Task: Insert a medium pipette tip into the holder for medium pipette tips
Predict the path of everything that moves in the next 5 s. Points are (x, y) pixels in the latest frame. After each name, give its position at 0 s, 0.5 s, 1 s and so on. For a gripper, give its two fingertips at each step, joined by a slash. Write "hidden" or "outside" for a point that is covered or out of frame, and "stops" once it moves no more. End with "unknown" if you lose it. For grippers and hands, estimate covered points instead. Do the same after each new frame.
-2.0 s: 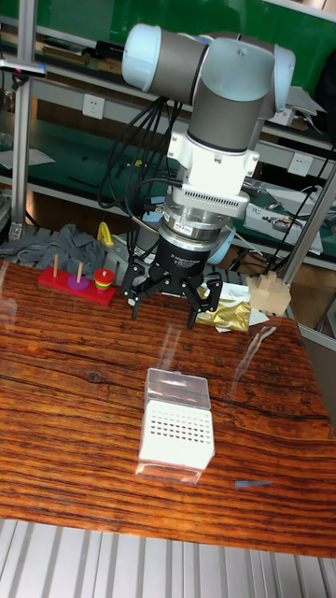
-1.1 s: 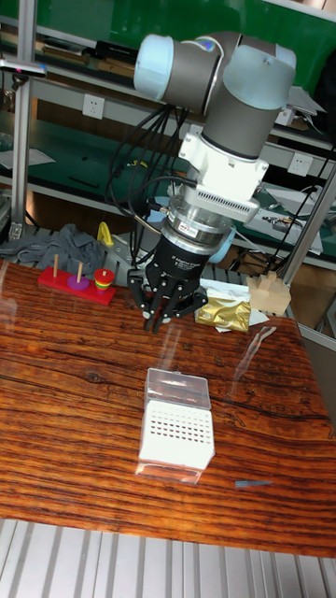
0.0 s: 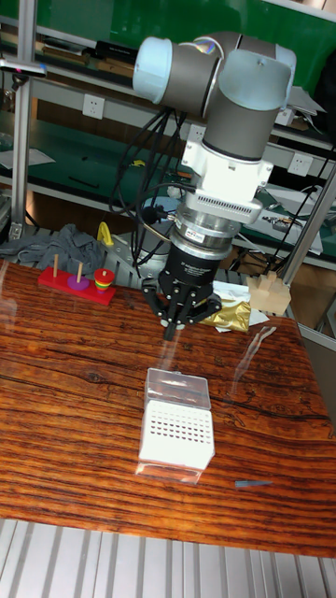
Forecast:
black two-finger gripper: (166, 339)/(170, 340) (181, 344)/(185, 345) (194, 352)/(199, 353) (205, 356)/(210, 357) (204, 347)/(209, 348) (204, 346)/(209, 347) (204, 345)/(208, 346) (204, 346)/(208, 347) (203, 347)/(207, 348) (201, 347)/(205, 348) (203, 357)/(208, 358)

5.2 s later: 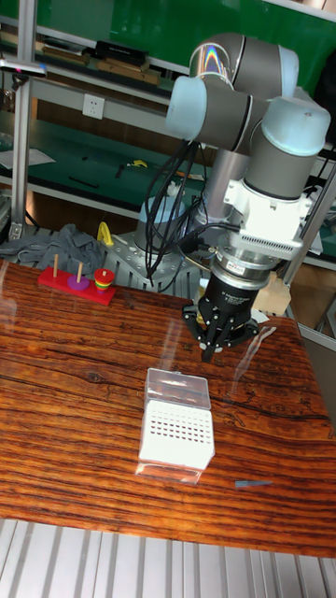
black two-finger gripper: (204, 361)/(208, 362) (205, 365)/(209, 366) (222, 375)/(226, 376) (238, 385)/(243, 386) (255, 401)/(260, 402) (261, 412)/(265, 414) (264, 423)/(268, 424) (258, 426)/(263, 427) (255, 430)/(260, 431) (254, 437)/(259, 438) (258, 443)/(263, 444)

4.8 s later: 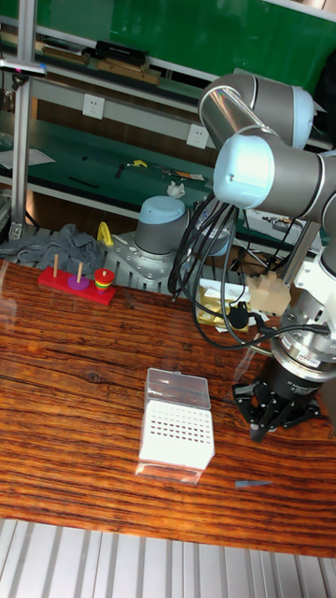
black two-finger gripper: (254, 440)/(258, 441) (265, 449)/(269, 449) (275, 458)/(279, 458) (274, 471)/(275, 469) (282, 479)/(281, 476) (288, 467)/(287, 465) (292, 447)/(292, 445) (288, 452)/(287, 449) (287, 461)/(286, 458) (286, 468)/(284, 465) (284, 475)/(282, 472)

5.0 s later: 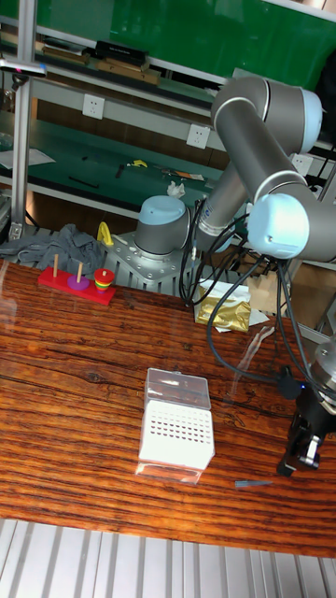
black two-finger gripper: (284, 475)/(282, 472) (276, 476)/(274, 473) (272, 477)/(270, 474) (272, 467)/(270, 463) (271, 456)/(270, 453) (267, 457)/(265, 454) (261, 462)/(260, 459) (258, 470)/(257, 466) (255, 476)/(254, 470) (254, 479)/(253, 468) (254, 481)/(252, 466)

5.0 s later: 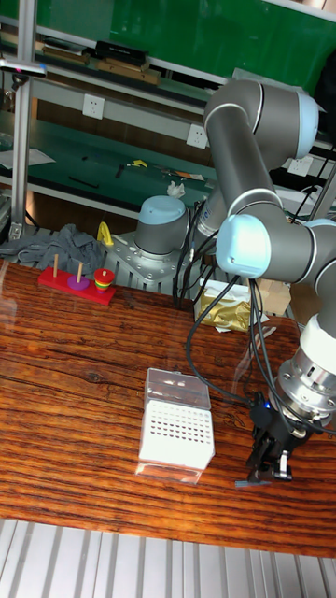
black two-finger gripper: (254, 481)/(252, 466) (255, 483)/(253, 466) (257, 485)/(255, 467) (258, 482)/(255, 461) (255, 476)/(253, 455) (253, 475)/(250, 453) (252, 482)/(250, 459) (251, 489)/(250, 466) (251, 493)/(250, 470) (249, 496)/(248, 473) (247, 499)/(247, 475)

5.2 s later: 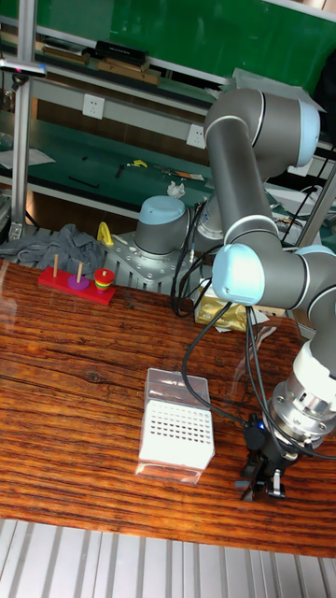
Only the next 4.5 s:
black two-finger gripper: (247, 500)/(246, 476) (248, 500)/(247, 476) (249, 500)/(247, 476) (248, 499)/(247, 477) (247, 497)/(246, 478) (247, 495)/(246, 479) (245, 491)/(245, 481) (245, 491)/(244, 484) (246, 491)/(245, 486) (248, 493)/(248, 488)

